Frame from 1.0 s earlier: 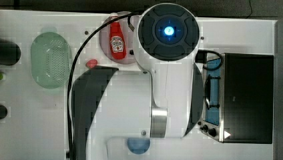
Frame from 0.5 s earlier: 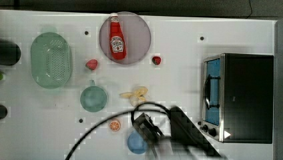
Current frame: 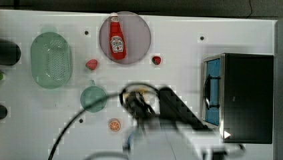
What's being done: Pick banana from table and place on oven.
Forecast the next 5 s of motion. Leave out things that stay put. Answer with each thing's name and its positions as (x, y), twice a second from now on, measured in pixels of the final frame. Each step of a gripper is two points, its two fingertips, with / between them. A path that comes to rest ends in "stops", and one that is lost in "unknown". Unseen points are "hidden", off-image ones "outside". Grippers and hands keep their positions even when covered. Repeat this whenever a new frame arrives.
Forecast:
peeled yellow banana: (135, 95) (135, 95) (135, 95) (135, 95) hidden hidden hidden hidden hidden (242, 101) (249, 100)
gripper: (163, 125)/(140, 99) (155, 107)/(139, 91) (151, 104)/(138, 90) (146, 103)/(134, 90) (138, 106)/(129, 98) (138, 99)/(133, 94) (143, 96)/(136, 90) (155, 110)/(146, 100) (180, 114)/(172, 104) (240, 114)/(234, 106) (268, 123)/(259, 117)

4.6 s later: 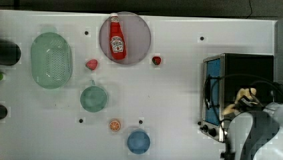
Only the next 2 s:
peeled yellow banana: (242, 101) (250, 100) (258, 98) hidden hidden
gripper: (246, 115)/(239, 108) (270, 122)/(260, 116) outside/(264, 102) (270, 109)/(245, 98) (249, 106)/(220, 87)

